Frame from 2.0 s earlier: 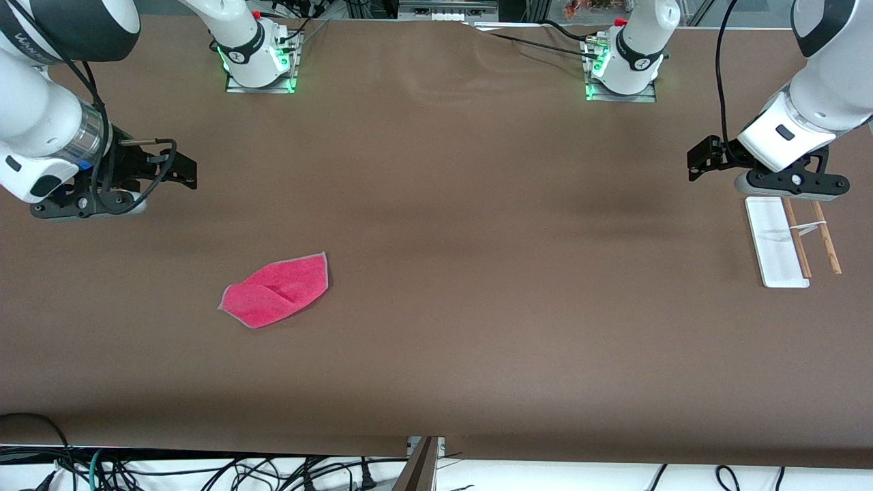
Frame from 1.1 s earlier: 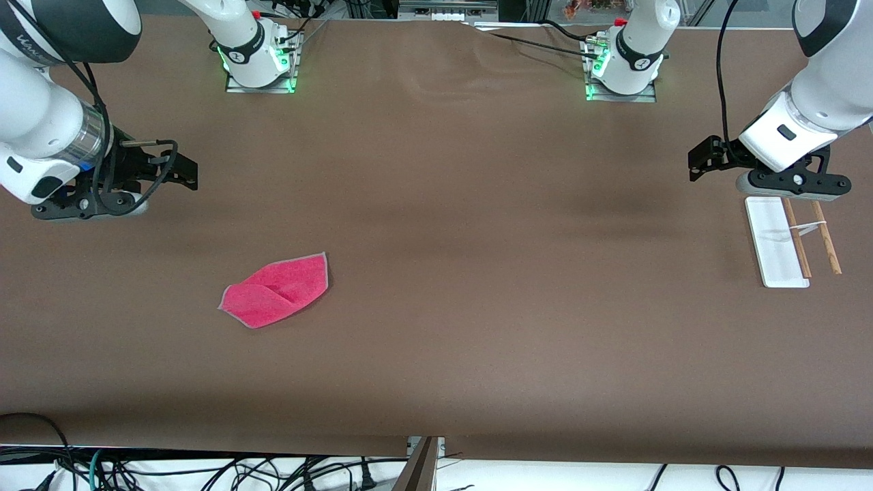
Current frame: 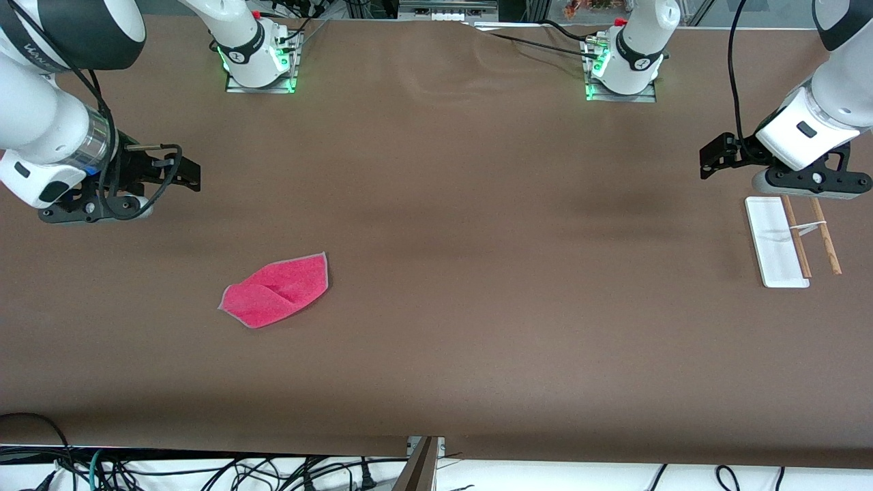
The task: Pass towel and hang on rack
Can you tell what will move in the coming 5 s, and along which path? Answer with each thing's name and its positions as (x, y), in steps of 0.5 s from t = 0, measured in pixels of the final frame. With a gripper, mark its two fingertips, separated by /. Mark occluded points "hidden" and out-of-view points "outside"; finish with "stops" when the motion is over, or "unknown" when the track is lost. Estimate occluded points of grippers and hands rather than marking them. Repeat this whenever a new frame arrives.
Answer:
pink towel: (277, 289) (277, 289) (277, 289) (277, 289) (277, 289) (277, 289) (278, 289) (278, 289) (280, 289) (288, 288) (312, 271)
robot's right gripper: (144, 191)/(196, 187) (147, 194)/(198, 190) (181, 244)/(226, 240) (209, 288)/(248, 285) (213, 297)/(250, 295) (216, 293)/(251, 291) (217, 294)/(248, 292) (225, 297)/(248, 295) (237, 297)/(239, 297) (245, 292)/(247, 291) (275, 269)/(278, 269)

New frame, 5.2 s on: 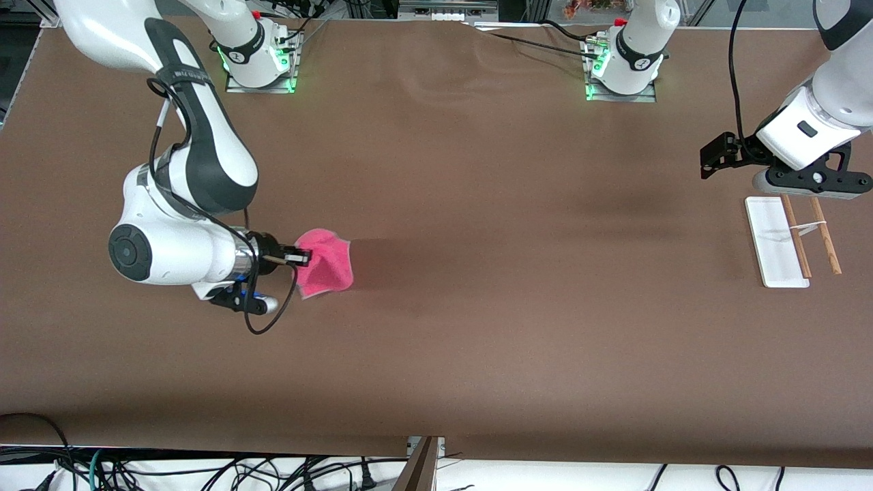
pink towel: (323, 263) (409, 227) (489, 196) (541, 184) (548, 183) (546, 184) (550, 183) (549, 184) (541, 190) (561, 204) (630, 217)
robot's left gripper: (705, 173)/(758, 178) (704, 173)/(757, 178) (670, 166)/(712, 185) (612, 151)/(627, 189) (581, 153)/(578, 199) (586, 181)/(583, 227) (575, 184)/(570, 230) (570, 174)/(562, 215) (561, 190)/(559, 196) (561, 190)/(561, 191) (604, 199)/(603, 200)
robot's right gripper: (310, 253)/(312, 253) (391, 210)/(393, 212) (473, 180)/(475, 182) (529, 160)/(530, 163) (532, 159)/(533, 163) (532, 159)/(533, 163) (536, 159)/(537, 162) (536, 160)/(537, 163) (536, 160)/(537, 164) (524, 149)/(534, 186) (459, 200)/(471, 243)

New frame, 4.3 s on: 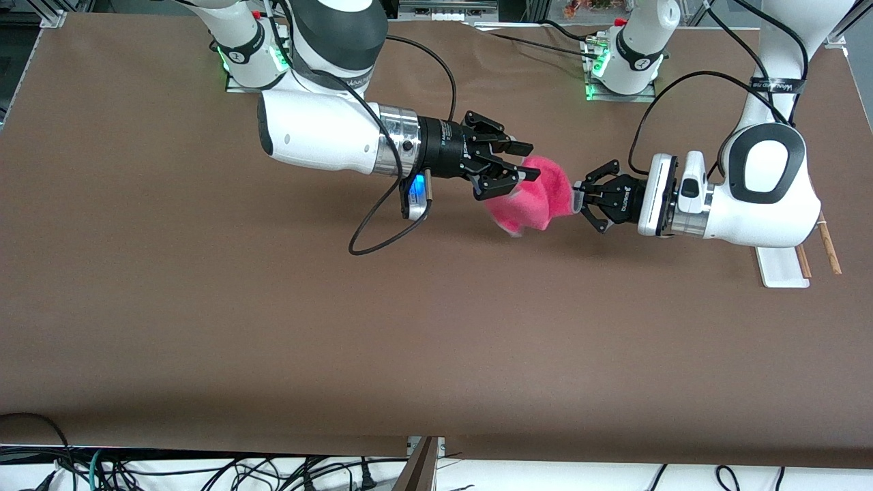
pink towel: (532, 198) (601, 212) (671, 225) (749, 226) (800, 225) stops
robot's left gripper: (560, 190)/(560, 191) (573, 194)/(573, 195) (679, 203)/(678, 203) (801, 202)/(801, 203) outside outside (864, 212)/(870, 220) outside outside (815, 188)/(855, 218) (731, 179)/(784, 188)
robot's right gripper: (532, 152)/(538, 174) (496, 173)/(505, 220) (397, 216)/(420, 249) (264, 207)/(300, 221) (141, 185)/(191, 186) (128, 175)/(180, 175) (130, 178)/(182, 178) (132, 179)/(184, 179) stops

